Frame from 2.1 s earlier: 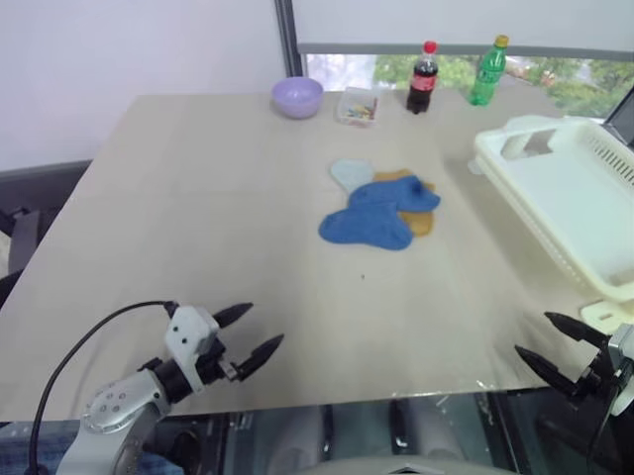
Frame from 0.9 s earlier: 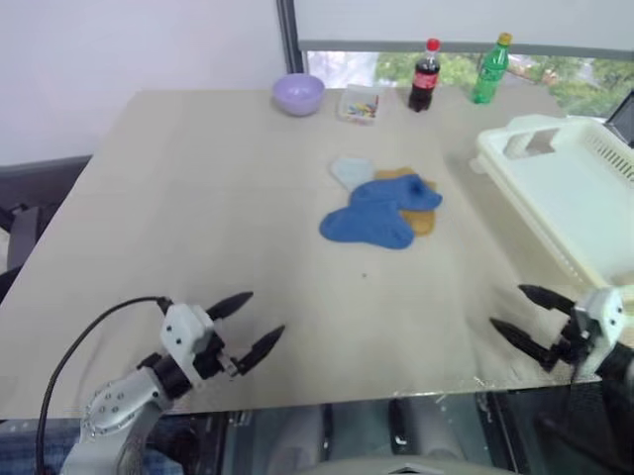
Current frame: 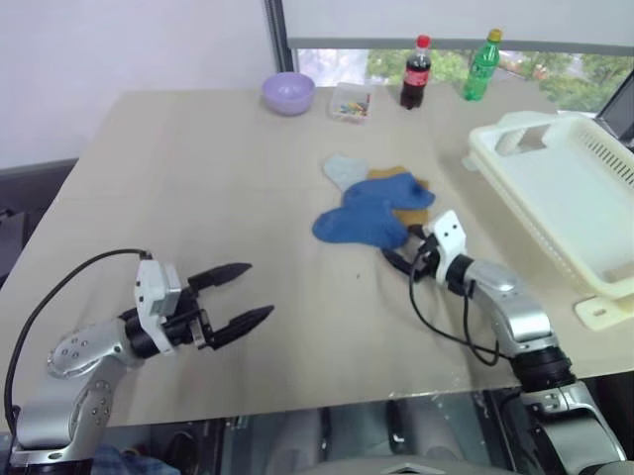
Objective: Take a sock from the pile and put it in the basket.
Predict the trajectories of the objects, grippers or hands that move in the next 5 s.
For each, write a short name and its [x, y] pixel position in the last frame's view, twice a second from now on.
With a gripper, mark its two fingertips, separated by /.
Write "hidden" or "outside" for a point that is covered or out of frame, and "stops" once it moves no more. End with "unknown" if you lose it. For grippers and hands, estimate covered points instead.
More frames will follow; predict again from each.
blue sock: [361, 225] [357, 235] [359, 285] [364, 333] [366, 332] [362, 334] stops
blue sock: [388, 193] [387, 193] [386, 194] [387, 195] [388, 194] [383, 193] [380, 193] [377, 192] [374, 199] [371, 212] [367, 246]
mustard yellow sock: [400, 199] [399, 199] [398, 200] [398, 201] [399, 200] [394, 199] [391, 198] [389, 197] [394, 208] [399, 218] [401, 219]
left gripper: [252, 265]/[274, 307] [253, 264]/[276, 305] [254, 263]/[277, 303] [257, 259]/[279, 299] [257, 249]/[279, 288] [261, 238]/[284, 274] [262, 235]/[286, 271] [265, 234]/[288, 269] [273, 232]/[296, 268] [281, 231]/[303, 268] [284, 234]/[305, 270]
right gripper: [406, 229]/[381, 249] [390, 252]/[381, 263] [396, 297]/[391, 310] [432, 302]/[421, 325] [470, 249]/[443, 275] [451, 208]/[430, 225] [431, 197]/[421, 208] [415, 189]/[414, 194] [402, 204]/[401, 209] [392, 226]/[391, 230] [388, 274]/[387, 279]

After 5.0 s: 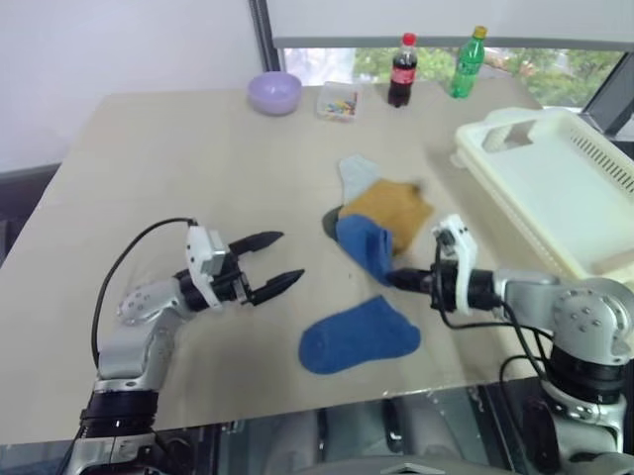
blue sock: [367, 246] [390, 265] [394, 268] [391, 267] [382, 270] [363, 294] [358, 329] [357, 341] [359, 337] stops
left gripper: [284, 234]/[305, 270] [306, 234]/[327, 266] [328, 242]/[350, 265] [344, 252]/[353, 265] [339, 263]/[342, 267] [319, 291]/[323, 295] [306, 333]/[310, 337] [301, 346]/[305, 350] [304, 337]/[308, 341] [302, 325]/[312, 344] [299, 298]/[316, 337]
right gripper: [388, 274]/[387, 279] [435, 268]/[434, 272] [438, 272]/[437, 276] [433, 272]/[432, 276] [422, 271]/[421, 275] [405, 284]/[403, 288] [405, 315]/[403, 319] [409, 325]/[407, 329] [417, 328]/[411, 335] [429, 324]/[416, 338] [427, 315]/[414, 334]

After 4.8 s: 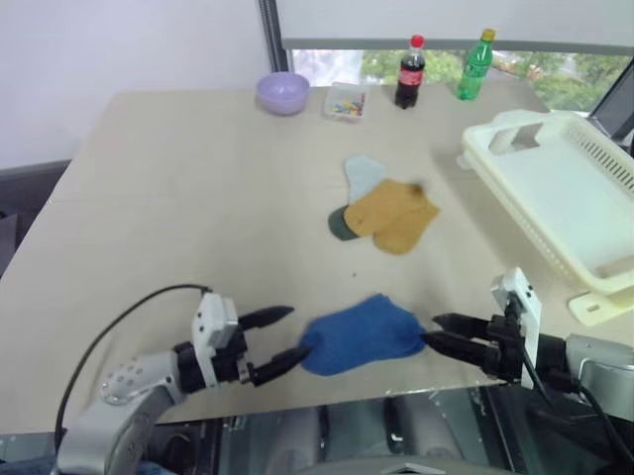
blue sock: [363, 334] [361, 334] [359, 313] [358, 291] [357, 278] stops
blue sock: [363, 335] [361, 335] [359, 313] [358, 291] [357, 277] stops
left gripper: [294, 309]/[312, 348] [305, 282]/[323, 321] [304, 272]/[321, 310] [302, 262]/[320, 299] [300, 253]/[319, 287] [297, 256]/[316, 282] [309, 262]/[323, 278] [342, 266]/[350, 270] [357, 258]/[364, 255] [349, 250]/[357, 244] [335, 258]/[351, 276]
right gripper: [432, 319]/[420, 336] [419, 310]/[405, 331] [415, 299]/[400, 315] [411, 288]/[395, 299] [408, 278]/[392, 292] [392, 246]/[385, 270] [371, 260]/[368, 282] stops

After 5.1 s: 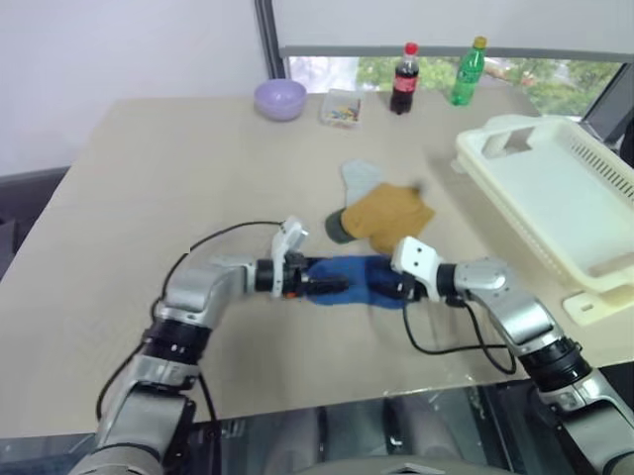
blue sock: [359, 280] [362, 278] [363, 278] [361, 278] [362, 279] [368, 279] [375, 279] [383, 280] [390, 282] [397, 284] [404, 284]
blue sock: [359, 279] [362, 277] [363, 277] [361, 277] [362, 278] [368, 278] [375, 278] [383, 278] [390, 280] [397, 283] [404, 283]
left gripper: [332, 260]/[350, 285] [355, 286]/[364, 289] [349, 262]/[357, 258] [346, 259]/[356, 262] [343, 266]/[363, 278] [355, 288]/[363, 289] [366, 278]/[372, 278] [377, 269]/[382, 267] [385, 264]/[389, 262] [390, 275]/[395, 274] [395, 281]/[400, 280]
right gripper: [369, 263]/[369, 286] [371, 263]/[371, 285] [371, 263]/[371, 285] [372, 263]/[371, 285] [373, 263]/[372, 286] [376, 263]/[374, 286] [380, 262]/[378, 287] [384, 262]/[382, 288] [389, 256]/[385, 295] [394, 249]/[389, 301] [400, 246]/[397, 301]

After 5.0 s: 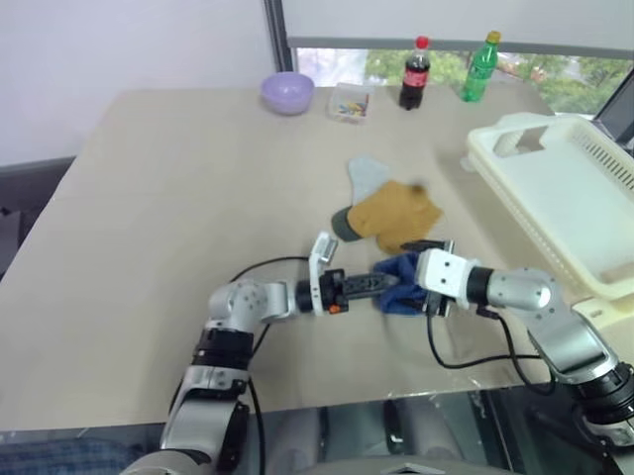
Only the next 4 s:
blue sock: [404, 284] [418, 278] [424, 277] [422, 283] [429, 268] [441, 253] [517, 230] [593, 206] [583, 202]
blue sock: [404, 283] [418, 277] [424, 277] [422, 283] [429, 268] [441, 253] [517, 230] [593, 206] [583, 202]
left gripper: [395, 281]/[400, 280] [402, 278]/[406, 277] [406, 281]/[410, 280] [405, 283]/[409, 282] [395, 258]/[407, 280] [391, 235]/[409, 278] [402, 226]/[422, 271] [413, 217]/[435, 263] [344, 220]/[371, 252]
right gripper: [400, 246]/[397, 301] [428, 237]/[412, 289] [453, 230]/[426, 267] [423, 288]/[420, 292] [429, 273]/[427, 277] [442, 259]/[440, 263] [522, 225]/[520, 230] [601, 191]/[599, 197] [584, 166]/[590, 187]

